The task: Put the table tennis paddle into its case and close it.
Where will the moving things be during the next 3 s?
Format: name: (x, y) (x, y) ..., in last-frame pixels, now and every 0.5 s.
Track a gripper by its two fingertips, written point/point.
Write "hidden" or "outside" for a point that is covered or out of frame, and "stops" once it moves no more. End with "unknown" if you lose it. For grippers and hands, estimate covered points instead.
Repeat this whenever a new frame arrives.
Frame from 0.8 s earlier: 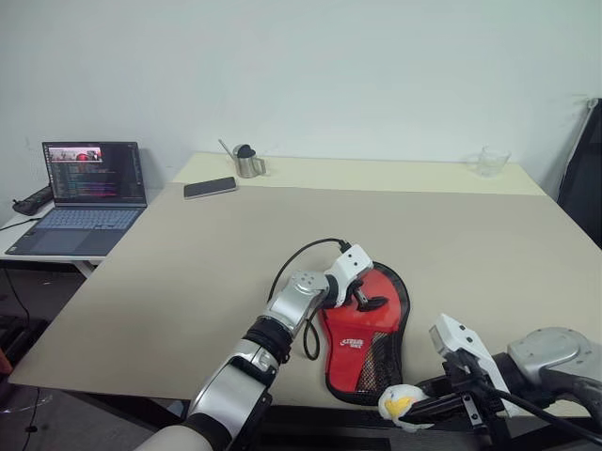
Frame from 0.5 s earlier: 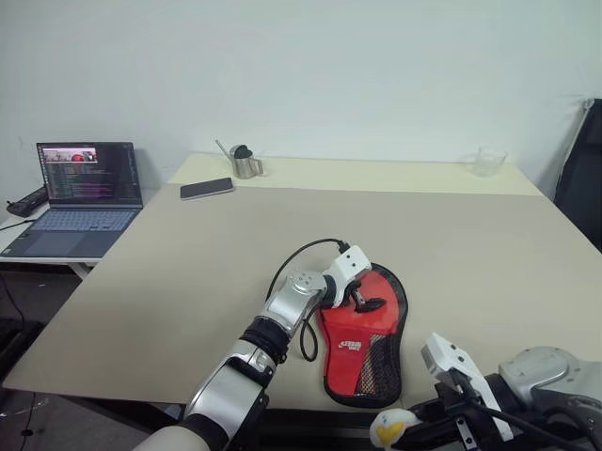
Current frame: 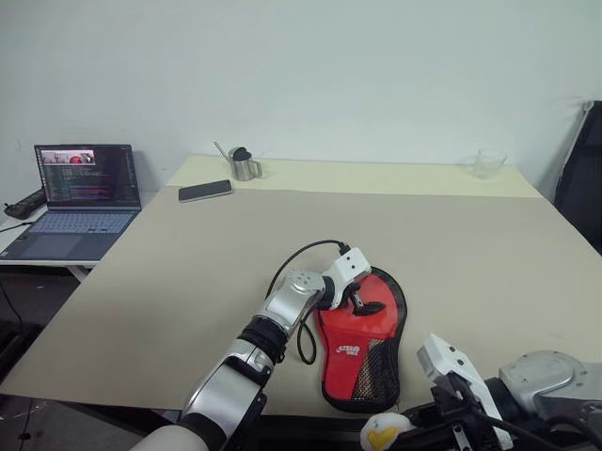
white plush keychain: (388, 436) (387, 426) (405, 387) (421, 362) (438, 365) (448, 375) (448, 375)
left gripper: (386, 306)/(380, 303) (386, 306)/(380, 303) (383, 302)/(378, 299) (372, 298)/(367, 296) (353, 297)/(348, 295) (274, 280)/(258, 249) (182, 285)/(167, 246)
right gripper: (386, 449)/(384, 424) (380, 439)/(386, 412) (397, 395)/(399, 368) (420, 373)/(415, 338) (429, 338)/(419, 298) (437, 278)/(435, 243) (476, 268)/(476, 234)

